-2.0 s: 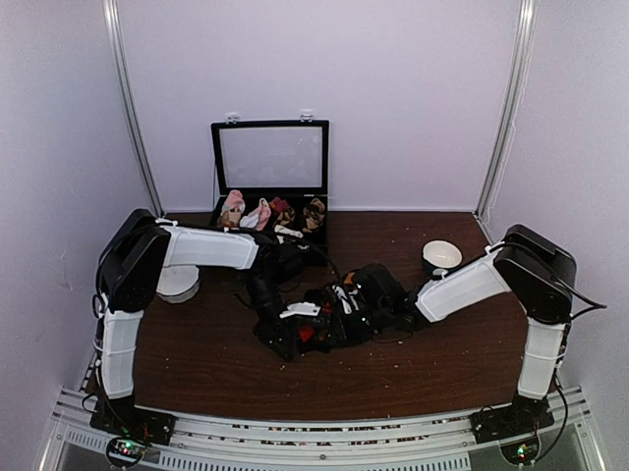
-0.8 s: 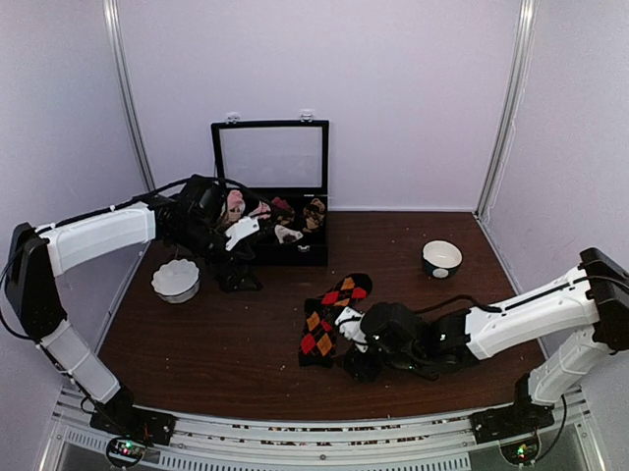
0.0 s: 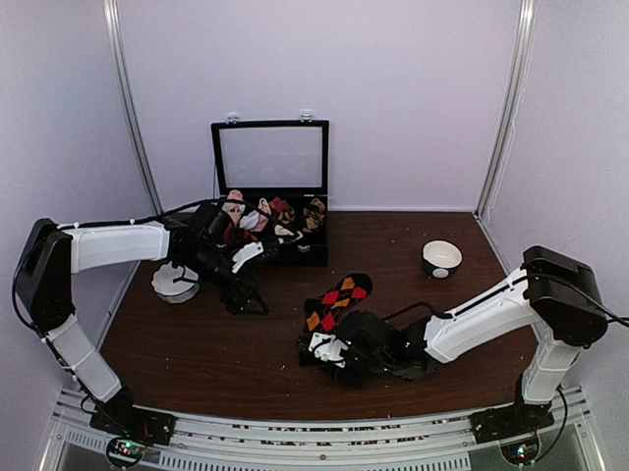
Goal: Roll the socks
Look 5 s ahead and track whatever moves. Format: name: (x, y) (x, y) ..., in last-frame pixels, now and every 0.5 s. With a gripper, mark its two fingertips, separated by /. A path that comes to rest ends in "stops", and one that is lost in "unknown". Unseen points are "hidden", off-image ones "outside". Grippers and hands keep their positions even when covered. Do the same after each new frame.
robot's left gripper: (262, 287)/(268, 312) (264, 294)/(267, 321) (271, 315)/(268, 345) (299, 344)/(285, 374) (300, 355)/(291, 373) (300, 356)/(297, 362) (309, 359)/(308, 360) (308, 356)/(307, 356) (304, 360)/(304, 360) stops
robot's right gripper: (321, 368)/(325, 355) (317, 361)/(317, 360) (310, 359)/(310, 359) (309, 362)/(309, 362) (310, 362)/(310, 362) (311, 362)/(311, 362) (316, 359)/(322, 360) (344, 363)/(355, 360) (341, 386)/(364, 349) (336, 358)/(355, 330) (307, 374)/(312, 356)

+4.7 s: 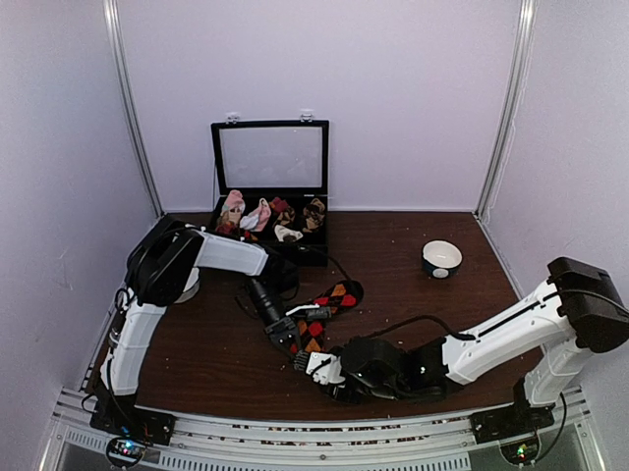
robot's left gripper: (300, 360)/(300, 360) (299, 360)/(299, 360) (297, 360)/(297, 361) (270, 320)/(269, 330) (273, 333)/(270, 342) (288, 353)/(284, 363) (290, 350)/(288, 357) (303, 356)/(303, 357) (301, 358)/(301, 359) (298, 352)/(298, 353) (298, 352)/(298, 353)
robot's right gripper: (314, 379)/(320, 359) (307, 369)/(310, 354) (307, 360)/(308, 357) (305, 361)/(305, 360) (304, 361)/(304, 361) (302, 359)/(302, 359) (302, 358)/(302, 358) (306, 347)/(321, 349) (332, 342)/(358, 336) (365, 330)/(400, 313) (326, 370)/(335, 345)

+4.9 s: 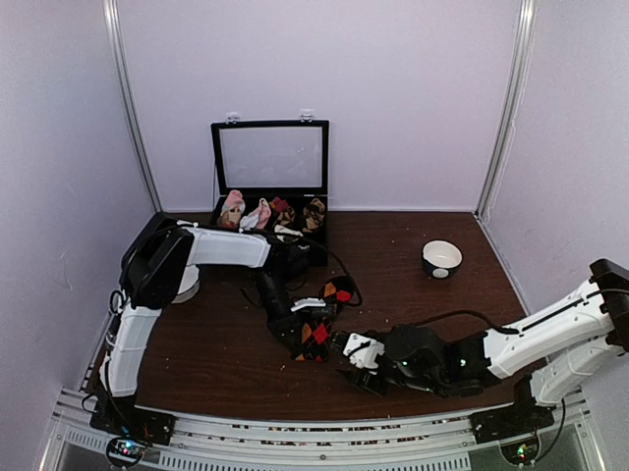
robot's left gripper: (298, 352)/(298, 353) (298, 352)/(298, 353) (298, 352)/(298, 353) (297, 352)/(297, 353) (297, 352)/(297, 352) (284, 333)/(284, 341) (271, 305)/(269, 316) (296, 336)/(292, 347) (297, 341)/(295, 347) (303, 343)/(303, 344) (303, 343)/(303, 343)
robot's right gripper: (337, 371)/(349, 344) (303, 367)/(304, 352) (309, 364)/(309, 353) (310, 358)/(311, 350) (311, 358)/(313, 348) (309, 354)/(310, 352) (309, 351)/(310, 350) (312, 347)/(313, 347) (312, 347)/(312, 347) (313, 344)/(318, 344) (329, 339)/(338, 340)

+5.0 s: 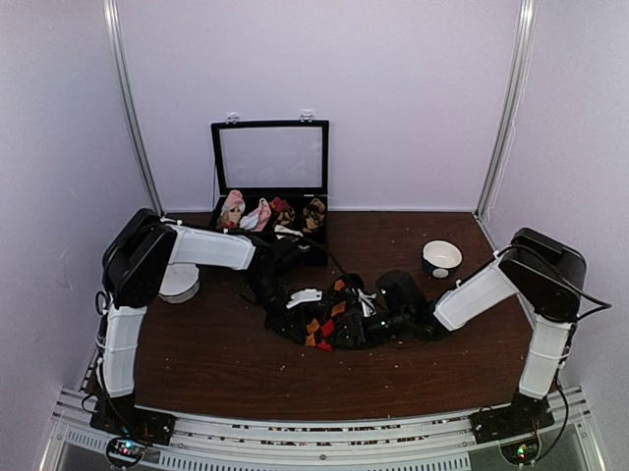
robot's left gripper: (303, 343)/(303, 343) (303, 343)/(303, 343) (302, 343)/(302, 343) (300, 343)/(301, 343) (300, 343)/(300, 343) (299, 342)/(299, 342) (275, 307)/(277, 318) (284, 308)/(282, 319) (307, 334)/(300, 349) (312, 335)/(307, 345) (315, 341)/(314, 342)
robot's right gripper: (327, 339)/(335, 340) (349, 345)/(369, 342) (358, 338)/(394, 317) (329, 361)/(344, 324) (310, 349)/(313, 326) (316, 349)/(317, 344) (319, 344)/(320, 343) (318, 341)/(319, 340) (318, 342)/(318, 342) (318, 342)/(319, 342) (315, 338)/(326, 337)

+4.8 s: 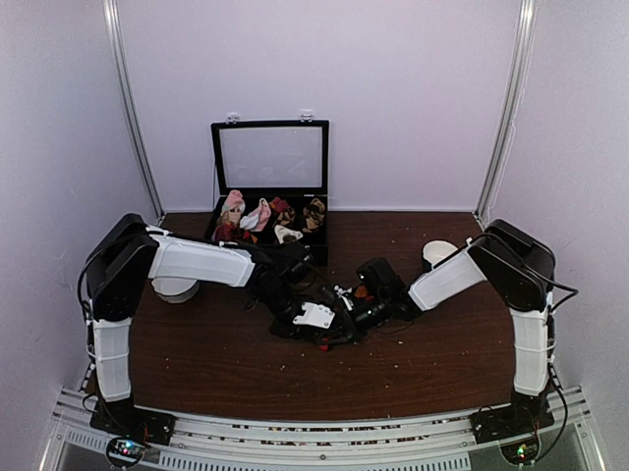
black argyle socks: (338, 313) (332, 315) (327, 319) (321, 321) (317, 322) stops
robot's left gripper: (312, 338)/(312, 339) (309, 349)/(308, 350) (306, 350)/(306, 350) (295, 357)/(295, 358) (293, 357)/(293, 357) (293, 356)/(293, 356) (293, 354)/(293, 354) stops
robot's right gripper: (317, 342)/(320, 342) (334, 331)/(353, 324) (356, 326)/(382, 312) (361, 309)/(389, 295) (403, 293)/(436, 282) (337, 353)/(349, 329) (296, 365)/(299, 346) (299, 365)/(300, 353) (304, 361)/(305, 347) (306, 356)/(306, 342) (305, 350)/(305, 349)

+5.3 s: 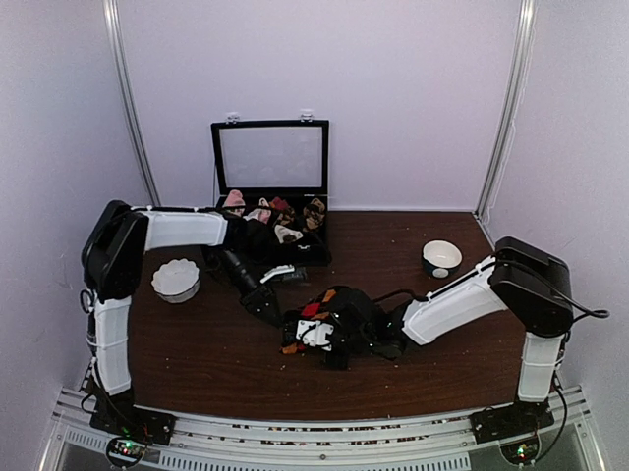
black argyle socks: (313, 318) (313, 317) (315, 317) (316, 317) (316, 317) (317, 317) (321, 319) (323, 319) (324, 318) stops
robot's left gripper: (281, 322)/(281, 326) (271, 315)/(269, 323) (290, 345)/(288, 351) (291, 341)/(289, 350) (253, 253)/(263, 287) (287, 328)/(283, 351) (303, 335)/(299, 349) (306, 339)/(304, 348) (306, 347)/(306, 348) stops
robot's right gripper: (306, 352)/(306, 351) (304, 346)/(304, 346) (307, 346)/(307, 346) (309, 348)/(309, 348) (310, 347)/(310, 347) (314, 350)/(315, 350) (320, 355)/(320, 355) (320, 355)/(321, 355) (321, 354)/(323, 354) (337, 344)/(346, 343) (364, 331)/(395, 310)

